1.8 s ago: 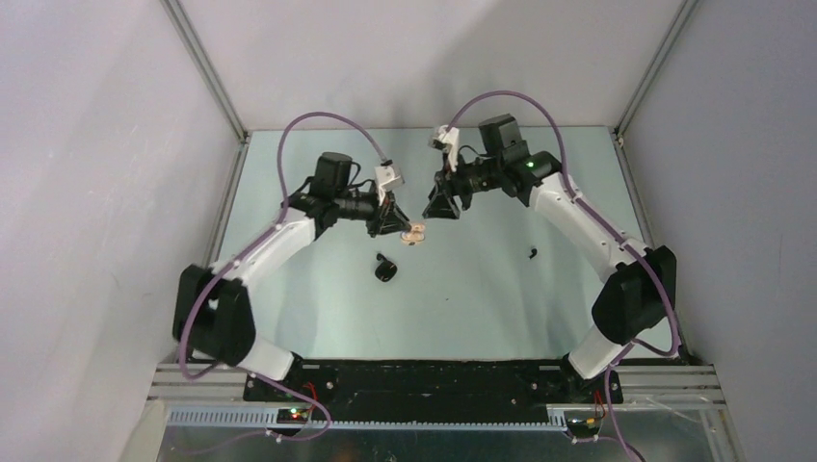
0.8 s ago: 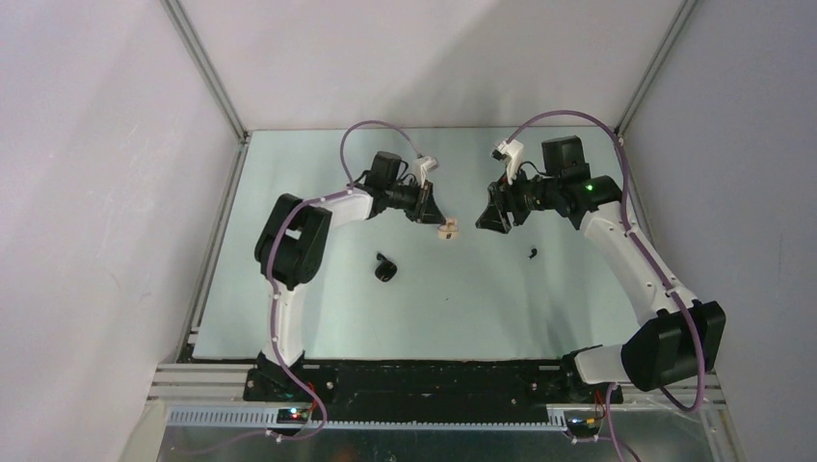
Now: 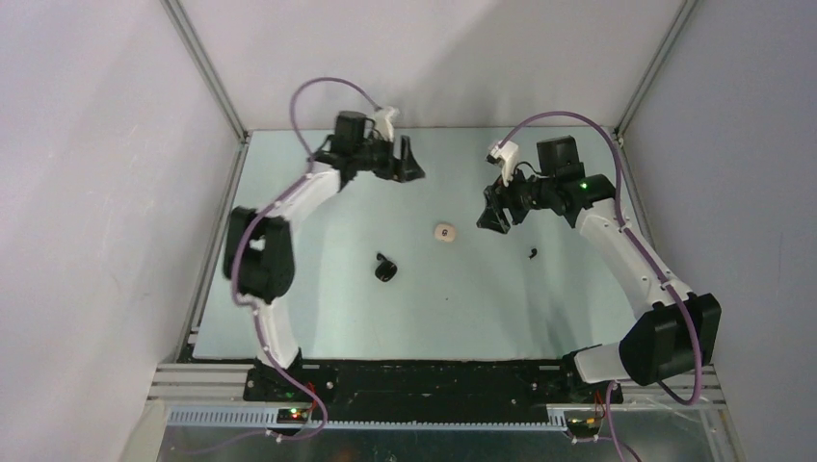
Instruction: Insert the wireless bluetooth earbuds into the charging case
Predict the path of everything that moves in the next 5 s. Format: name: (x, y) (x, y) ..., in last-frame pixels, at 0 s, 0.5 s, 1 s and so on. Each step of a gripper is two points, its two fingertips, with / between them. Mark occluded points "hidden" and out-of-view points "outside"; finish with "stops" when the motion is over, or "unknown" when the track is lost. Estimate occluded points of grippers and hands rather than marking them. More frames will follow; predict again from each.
black charging case: (386, 271) (386, 271) (386, 271) (386, 271) (390, 271) (401, 253) (402, 255) (402, 260) (404, 261) (404, 261) (409, 254)
robot's left gripper: (405, 169)/(424, 174) (352, 229)/(377, 233) (371, 258)/(394, 267) (379, 266)/(395, 275) (390, 266)/(400, 274) (409, 239)/(413, 245) (407, 255)/(409, 258) (407, 261)/(409, 263) (408, 262)/(410, 264) (410, 262)/(412, 263) (407, 257)/(410, 257)
robot's right gripper: (477, 223)/(489, 206) (460, 216)/(478, 201) (469, 223)/(488, 211) (475, 220)/(495, 209) (472, 226)/(487, 209) (444, 257)/(439, 230) (427, 252)/(420, 229) (416, 261)/(409, 242) (412, 264)/(408, 253) (412, 268)/(407, 253) (409, 257)/(409, 256)

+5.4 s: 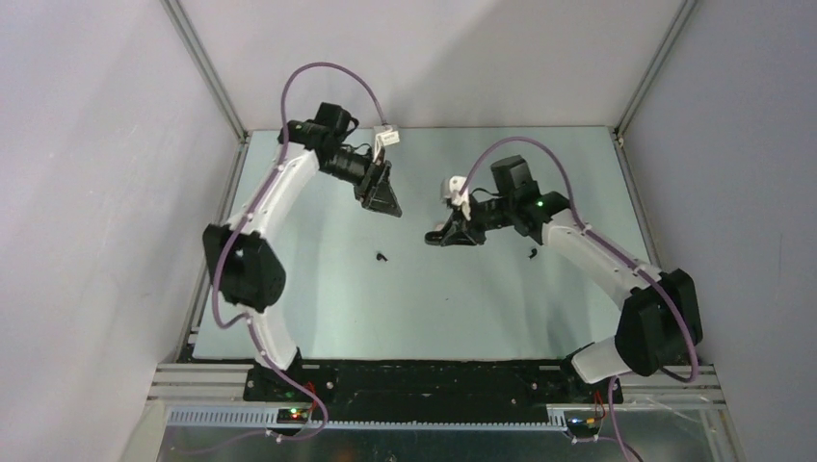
black charging case: (435, 237) (444, 217) (442, 199) (440, 196) (430, 195) (422, 194) stops
robot's left gripper: (398, 202)/(402, 213) (402, 194)/(413, 213) (411, 194)/(420, 210) (418, 191)/(424, 209) (420, 195)/(423, 208) stops
robot's right gripper: (440, 240)/(440, 235) (451, 217)/(453, 213) (446, 197)/(448, 193) (448, 197)/(450, 192) (431, 197)/(432, 192) (428, 197)/(429, 192) (426, 197)/(427, 192) (425, 198)/(430, 185) (429, 192)/(432, 182) (423, 197)/(425, 188) (423, 193)/(424, 188)

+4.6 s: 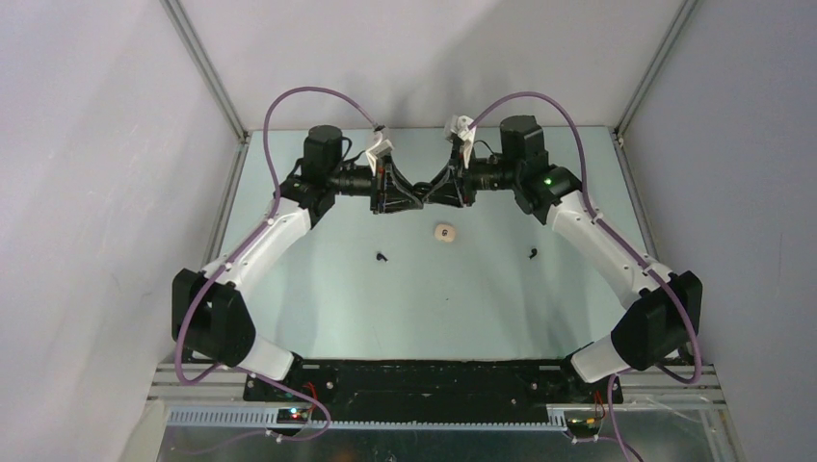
robot's right gripper: (423, 195)/(425, 190) (423, 193)/(425, 187) (426, 190)/(427, 184) (425, 192)/(427, 186) (426, 199)/(430, 183) (427, 192)/(429, 183) (427, 190)/(428, 184) (426, 185)/(432, 171) (428, 174)/(435, 161) (438, 157)/(448, 143) (482, 192)/(487, 180)

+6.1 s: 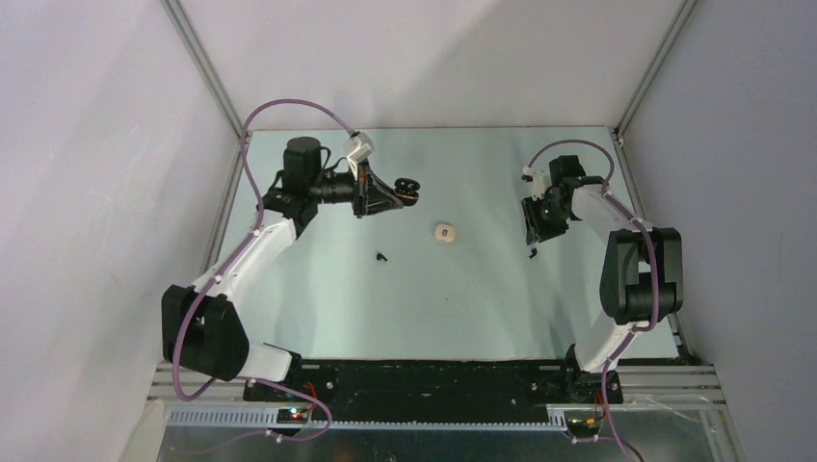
black charging case: (406, 191) (392, 191) (362, 189) (344, 192) (336, 193) (336, 194) (337, 197) (337, 197) (362, 194) (400, 194) (407, 195)
robot's left gripper: (402, 200)/(402, 202) (397, 199)/(397, 201) (359, 198)/(360, 199) (337, 198)/(338, 199) (336, 204)/(338, 205) (336, 204)/(337, 205) (337, 208)/(338, 209) (337, 208)/(338, 209) (351, 205)/(352, 207) (400, 201)/(401, 203) (412, 200)/(413, 201)
robot's right gripper: (529, 242)/(538, 240) (513, 241)/(521, 238) (422, 223)/(422, 211) (374, 240)/(373, 231) (371, 256)/(369, 249) (379, 258)/(376, 250) (379, 260)/(376, 253) (378, 258)/(377, 257) (410, 224)/(410, 224) (449, 164)/(449, 164) (428, 180)/(428, 180)

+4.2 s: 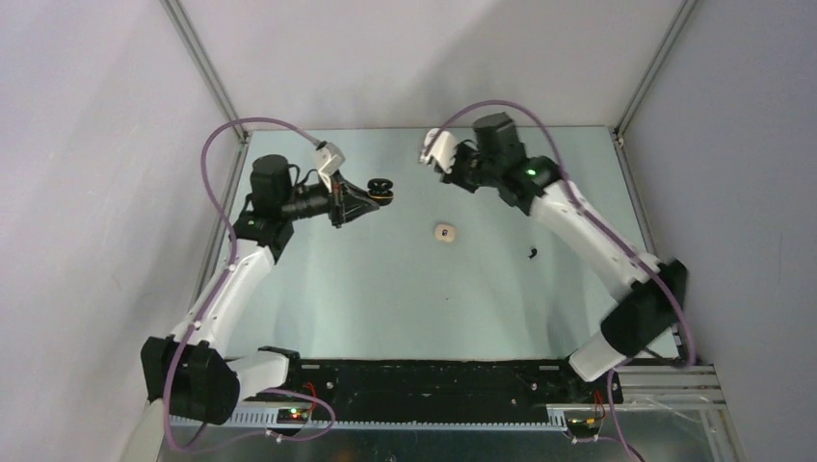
black charging case: (379, 191) (412, 195) (403, 195) hidden hidden hidden hidden (413, 190) stops
robot's left gripper: (377, 201)/(378, 203) (412, 205)/(413, 207) (412, 199)/(413, 200) stops
robot's right gripper: (445, 172)/(445, 172) (435, 174)/(435, 174) (425, 182)/(425, 182) (420, 173)/(420, 173) (416, 175)/(416, 175) (417, 173)/(417, 173) (419, 175)/(419, 175) (420, 183)/(420, 183) (418, 187)/(421, 177) (421, 188)/(428, 168) (415, 186)/(424, 162)

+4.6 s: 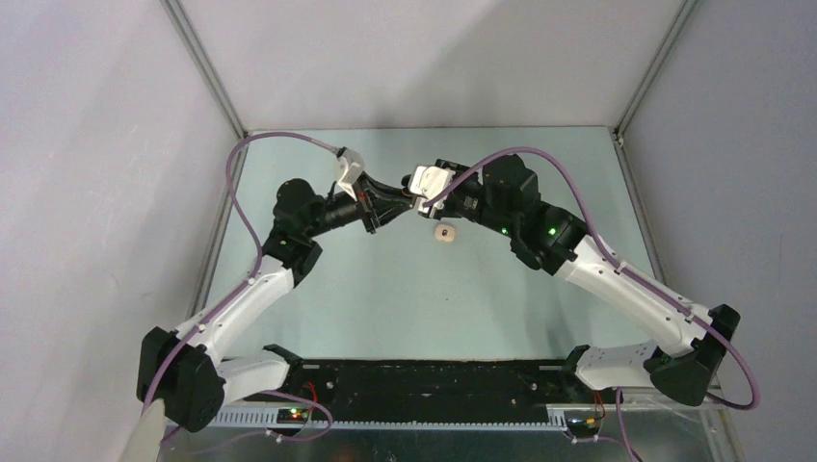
black charging case: (414, 189) (412, 185) (414, 185) (414, 186) (415, 190) (414, 192) (411, 185) (404, 181) (396, 181) stops
black earbud: hidden hidden hidden (419, 189) (419, 192) (418, 194) (415, 188) (408, 184) (400, 184) stops
robot's left gripper: (413, 197)/(414, 199) (412, 195)/(413, 197) (413, 195)/(414, 196) (412, 195)/(413, 197) (412, 201)/(413, 203) (412, 201)/(413, 203) (409, 192)/(410, 194) (401, 194)/(402, 196) (394, 191)/(395, 193) stops
robot's right gripper: (419, 189)/(426, 168) (415, 181)/(425, 157) (411, 191)/(421, 164) (408, 172)/(421, 146) (421, 176)/(432, 155) (475, 179)/(488, 164) (515, 209)/(531, 199) (526, 221)/(536, 214) (532, 238)/(545, 236) (532, 247)/(542, 247) (531, 251)/(537, 251)

